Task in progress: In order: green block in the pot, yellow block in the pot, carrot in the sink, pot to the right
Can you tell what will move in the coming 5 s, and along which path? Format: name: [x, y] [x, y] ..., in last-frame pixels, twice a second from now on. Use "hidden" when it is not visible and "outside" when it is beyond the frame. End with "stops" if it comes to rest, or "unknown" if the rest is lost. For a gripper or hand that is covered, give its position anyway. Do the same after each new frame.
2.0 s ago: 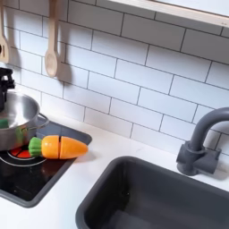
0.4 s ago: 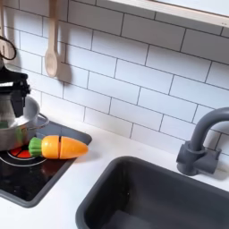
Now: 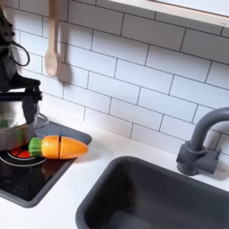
gripper: [12, 113] [20, 116] [31, 122] [40, 122] [47, 128] [41, 133] [42, 134] [42, 134] [45, 135] [52, 137] [58, 136]

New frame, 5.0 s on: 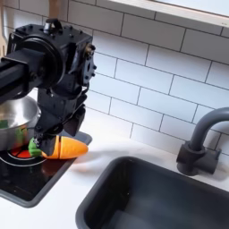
orange toy carrot: [59, 147] [59, 147] [59, 147] [58, 148] [54, 151] [52, 153] [50, 155] [50, 156] [49, 150] [57, 150] [69, 161]
gripper: [58, 136] [55, 132] [54, 140] [54, 142] [47, 142] [46, 143] [44, 151] [43, 155] [42, 150] [51, 149] [60, 156]

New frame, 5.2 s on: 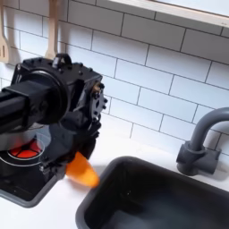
orange toy carrot: [74, 167] [93, 173] [105, 180] [114, 191] [124, 203] [123, 212] [123, 215] [124, 220] [127, 222] [133, 224] [136, 224]
gripper: [68, 163] [88, 169] [98, 175] [108, 179] [116, 194] [116, 205] [115, 209] [116, 214] [116, 223] [110, 200] [95, 170]

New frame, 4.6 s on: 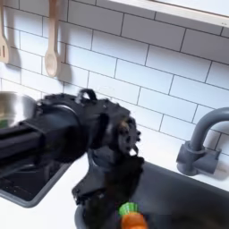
gripper: [106, 195] [90, 162] [64, 142] [49, 133] [36, 123] [26, 113] [20, 111] [18, 112] [19, 110] [19, 109] [24, 118]

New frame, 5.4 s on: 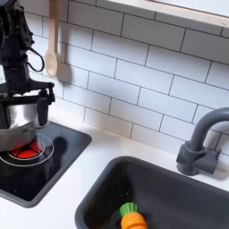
steel pot: [5, 122] [5, 122] [5, 122] [3, 126] [0, 135] [2, 135] [10, 135] [16, 134] [20, 132] [32, 132] [34, 132]
green block: hidden hidden hidden hidden [0, 142] [2, 142] [14, 141] [22, 140] [25, 138] [37, 138] [40, 138]
yellow block: hidden hidden hidden hidden hidden hidden [3, 134] [3, 133] [4, 131] [15, 131] [21, 132]
gripper: [24, 117] [24, 121] [24, 121] [24, 122] [23, 123] [23, 123] [42, 118] [51, 117] [57, 116] [69, 117] [70, 121]

